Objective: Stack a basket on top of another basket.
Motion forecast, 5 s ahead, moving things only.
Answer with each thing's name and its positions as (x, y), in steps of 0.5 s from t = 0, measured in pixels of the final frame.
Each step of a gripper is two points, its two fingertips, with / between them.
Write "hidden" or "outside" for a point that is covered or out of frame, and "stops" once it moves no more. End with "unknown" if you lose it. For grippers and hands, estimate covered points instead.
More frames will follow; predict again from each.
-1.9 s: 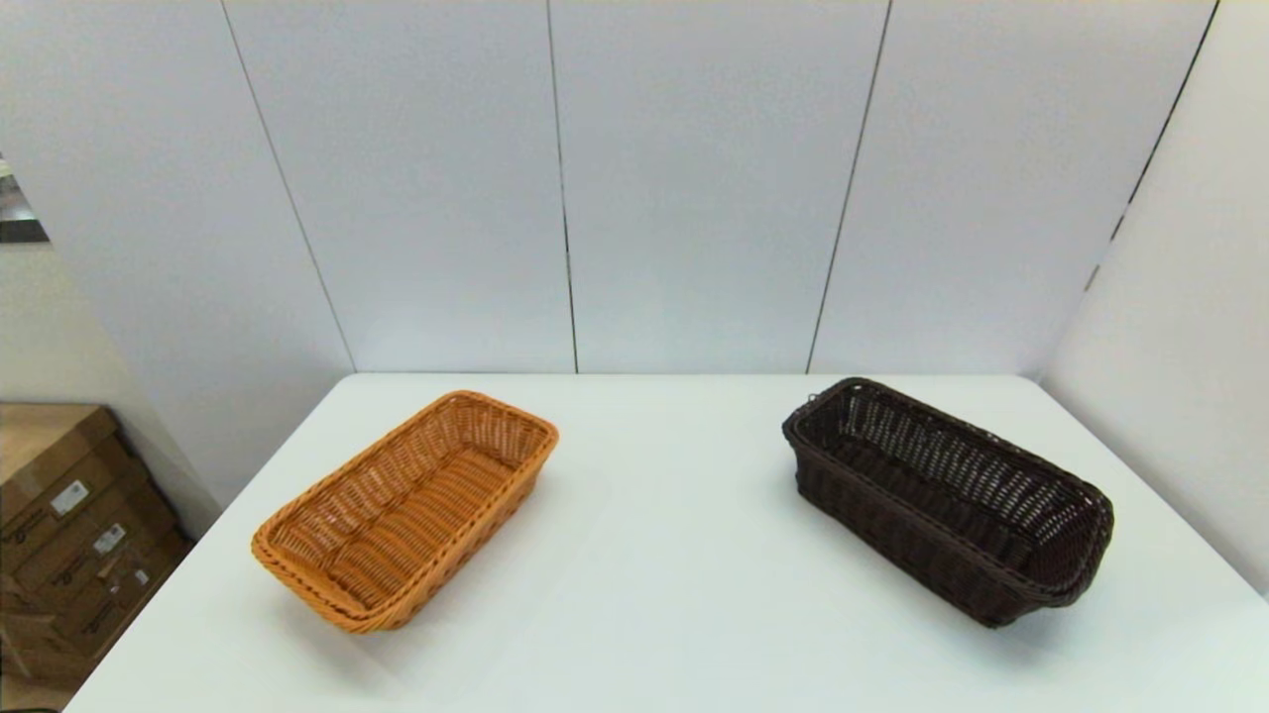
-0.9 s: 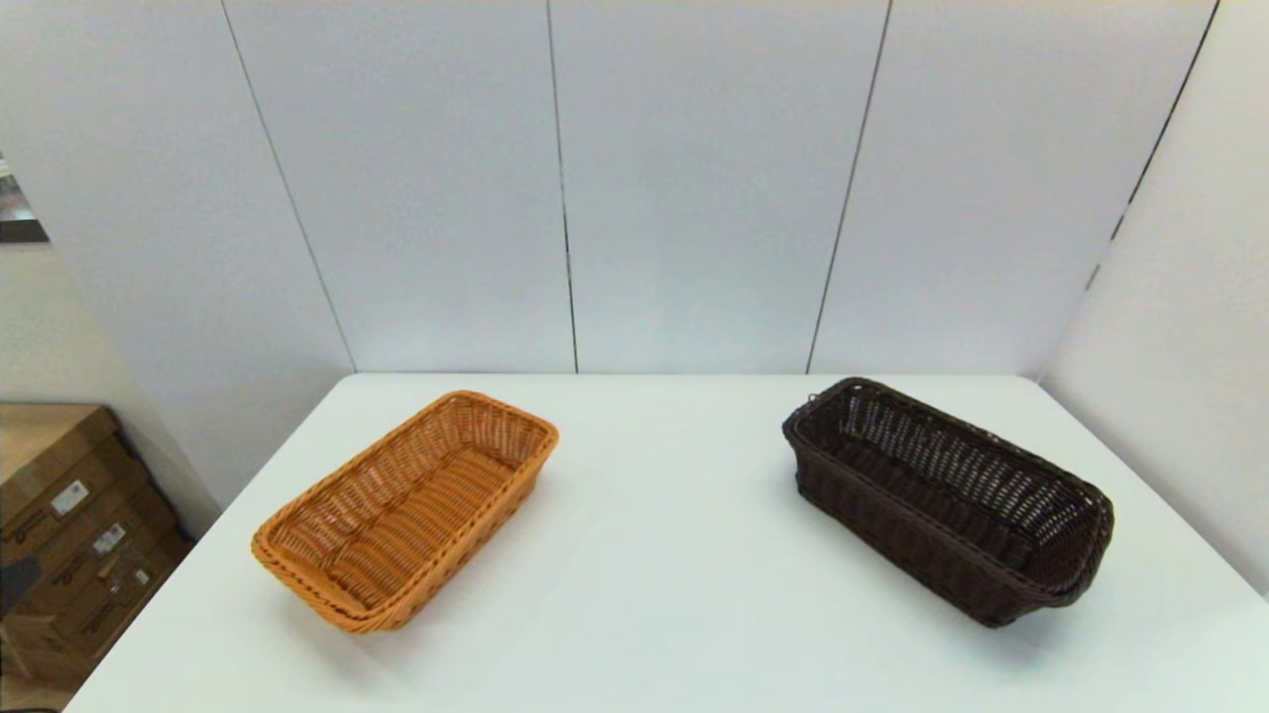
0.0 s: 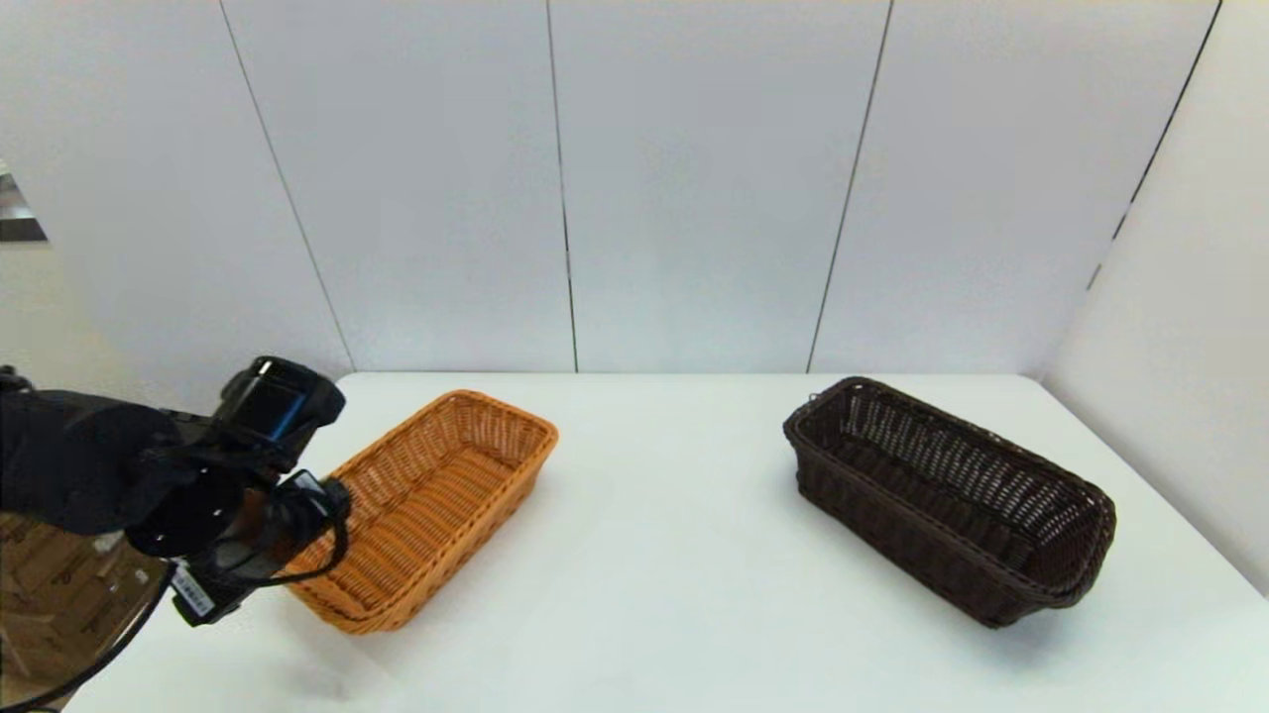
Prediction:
orange wicker basket: (406, 511) (406, 511) (406, 511) (407, 510) (411, 507) (422, 505) (479, 506) (536, 507) (574, 526) (621, 518) (651, 532)
robot's left gripper: (246, 602)/(343, 519) (292, 640)/(379, 558) (286, 652)/(367, 568) (320, 619)/(345, 592) (329, 612)/(341, 599) (341, 580)/(352, 567) (350, 534)/(360, 521) (395, 538)/(408, 530) (438, 538)/(450, 533) (491, 516)/(503, 511) (525, 532)/(537, 528)

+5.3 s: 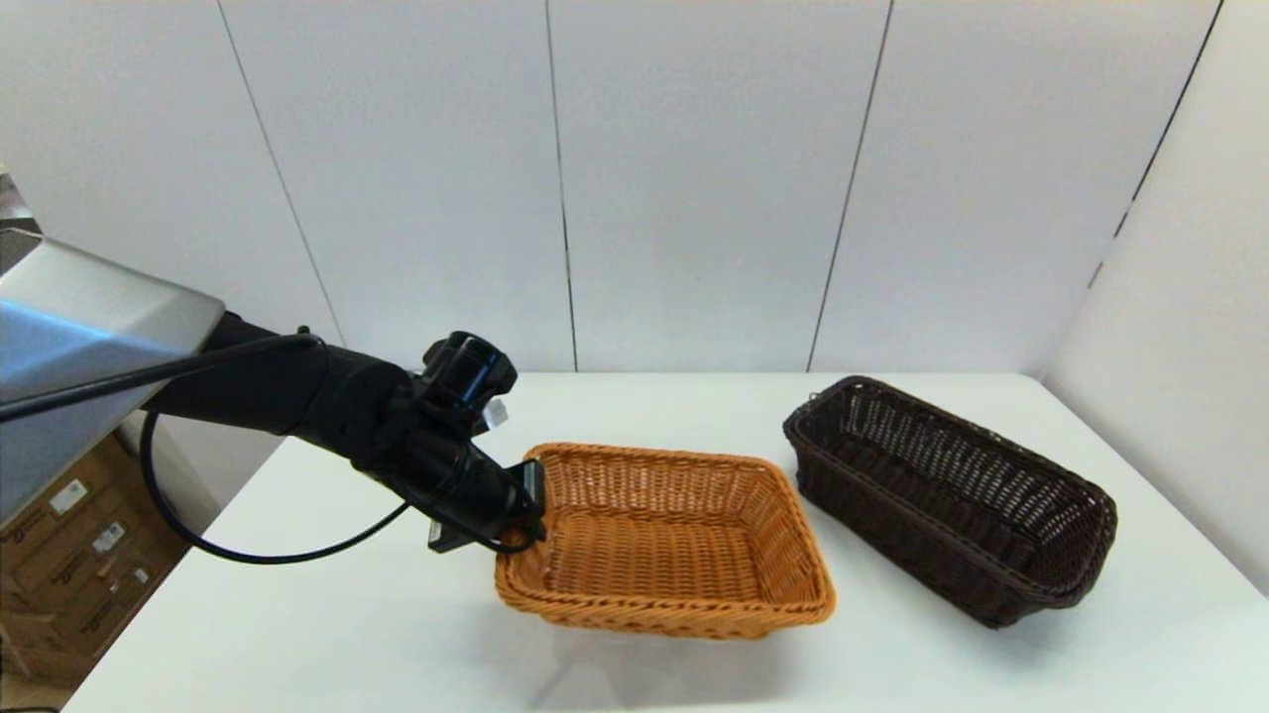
orange wicker basket: (664, 543) (666, 546) (673, 564) stops
robot's left gripper: (532, 541)/(543, 537) (534, 550)/(546, 546) (539, 561)/(551, 558) (526, 564)/(566, 553) (500, 545)/(568, 528) (428, 490)/(509, 462) (238, 489)/(351, 455) (34, 614)/(181, 571) outside outside outside

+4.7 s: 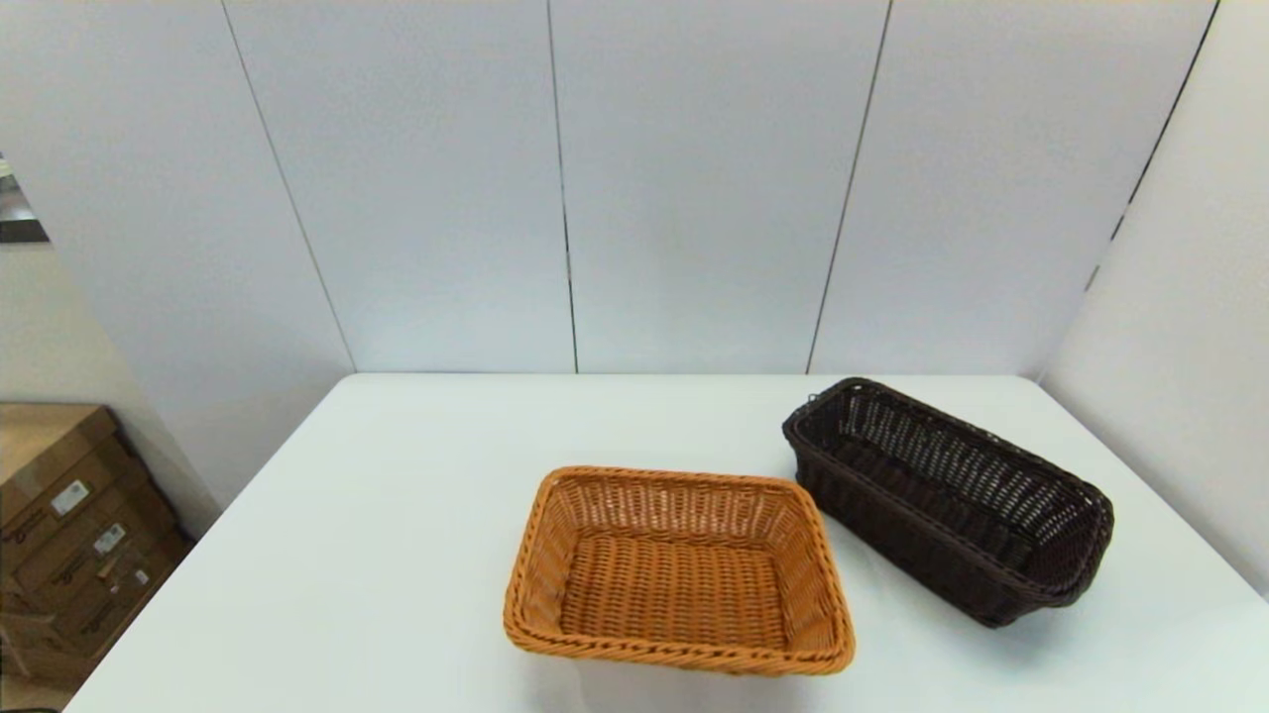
robot's right gripper: outside outside outside outside outside outside outside (1141, 491)/outside (1033, 489)/(1169, 553) (989, 505)/(1107, 566) (1011, 517)/(1124, 581)

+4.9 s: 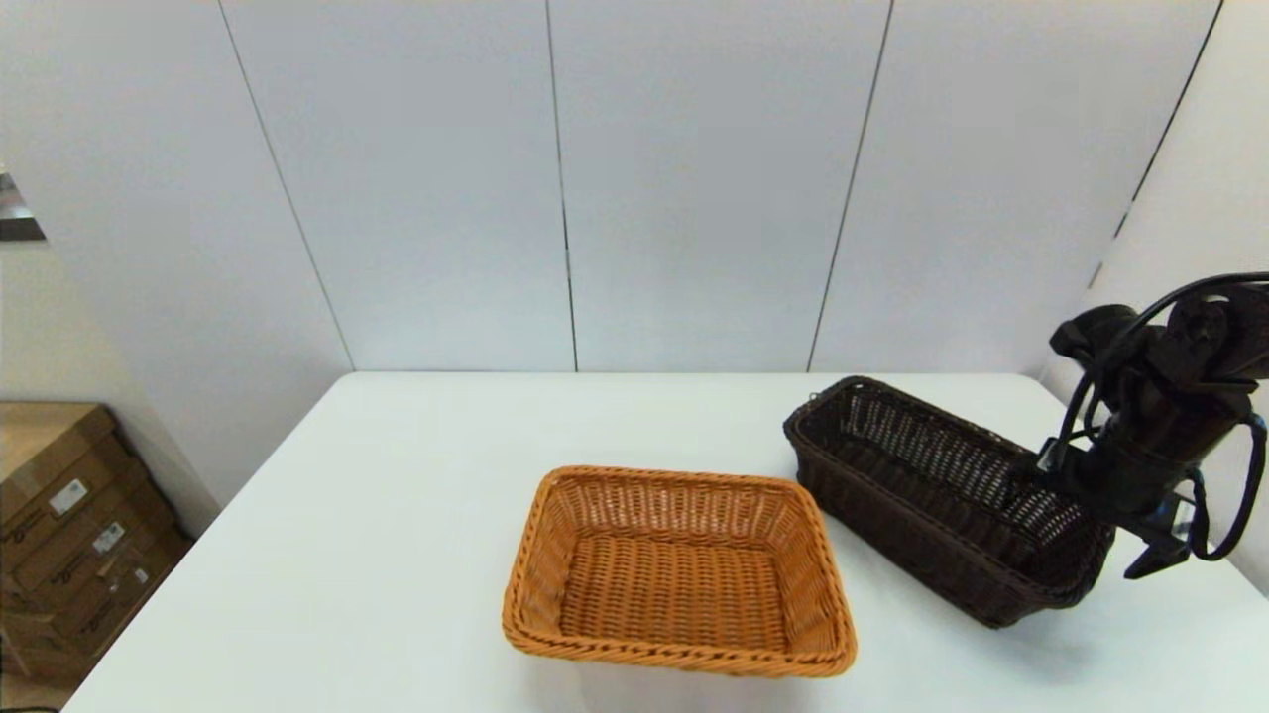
dark brown wicker basket: (946, 501) (946, 501) (946, 501) (944, 499) (938, 493) (942, 491) (951, 482) (965, 464) (983, 429) (1001, 404) (1005, 413)
robot's right gripper: (1009, 513)/(1123, 576) (1011, 529)/(1122, 593) (1000, 544)/(1107, 610) (1023, 552)/(1088, 593) (1052, 564)/(1067, 574) (1053, 558)/(1067, 568) (1056, 541)/(1070, 552) (1060, 522)/(1072, 533) (1066, 494)/(1077, 506) (1099, 468)/(1109, 480) (1136, 461)/(1150, 474)

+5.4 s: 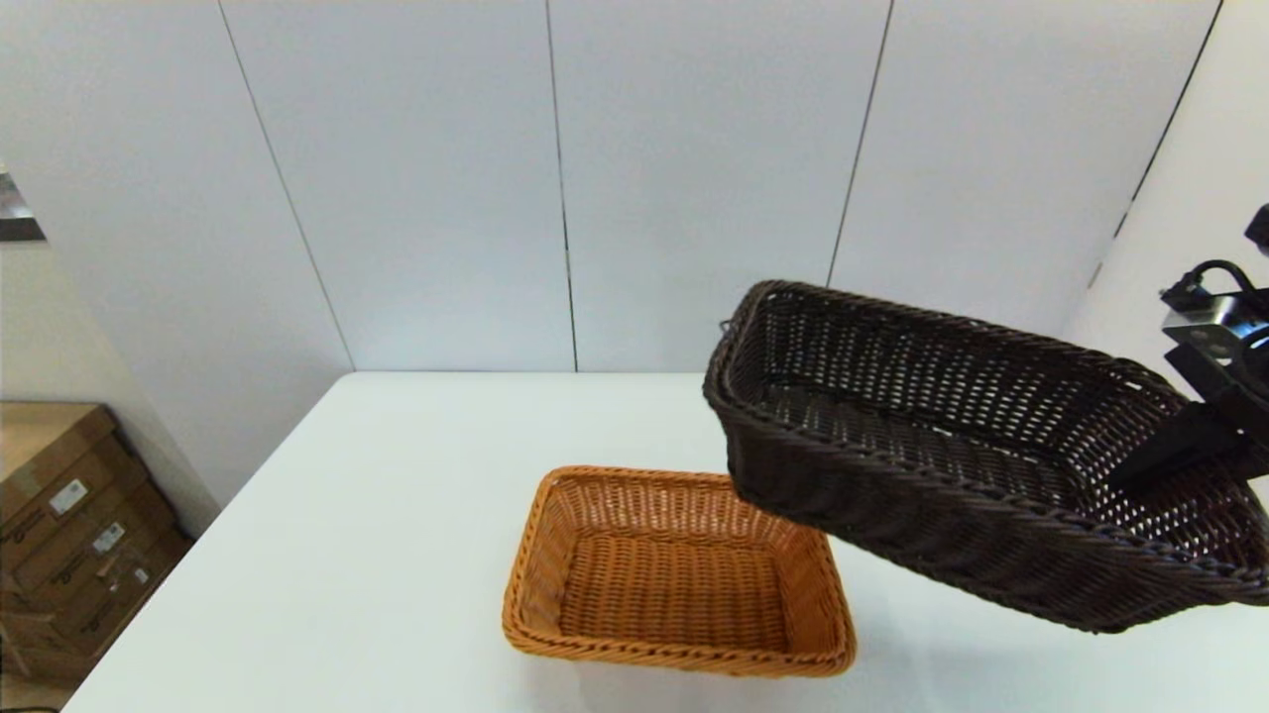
dark brown wicker basket: (980, 458) (861, 504) (783, 507) (722, 498) (697, 520) (686, 521) (677, 520) (673, 523) (683, 523) (692, 524) (692, 532)
robot's right gripper: (1119, 492)/(1134, 503) (1003, 513)/(1019, 520) (914, 507)/(929, 513) (857, 503)/(871, 508) (832, 516)/(845, 520) (818, 516)/(831, 520) (801, 513)/(813, 516) (795, 515)/(807, 519) (800, 517)/(812, 520) (814, 516)/(826, 520) (813, 525)/(825, 529)

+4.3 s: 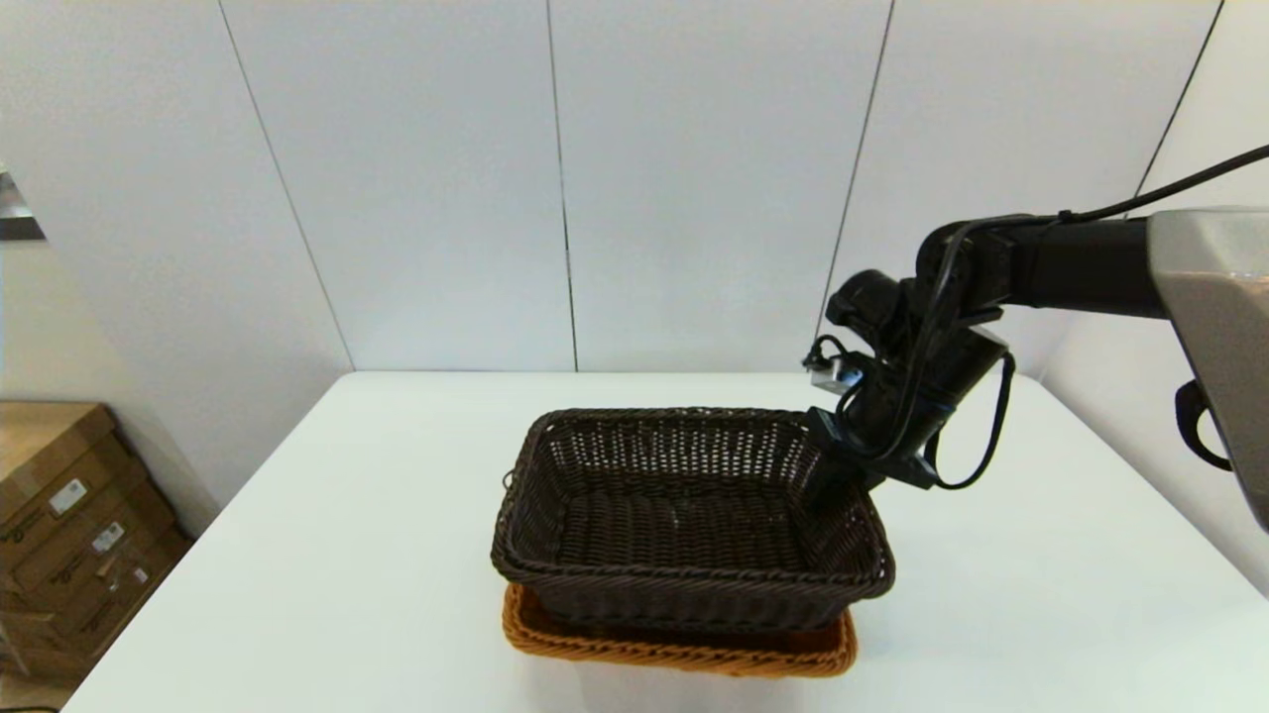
robot's right gripper: (809, 514)/(821, 517) (814, 522)/(826, 525) (813, 528)/(825, 532) (793, 517)/(845, 533) (796, 479)/(868, 502) (830, 449)/(910, 476) (881, 421)/(962, 454) (945, 429)/(1025, 460) (1088, 445)/(1171, 479) outside outside

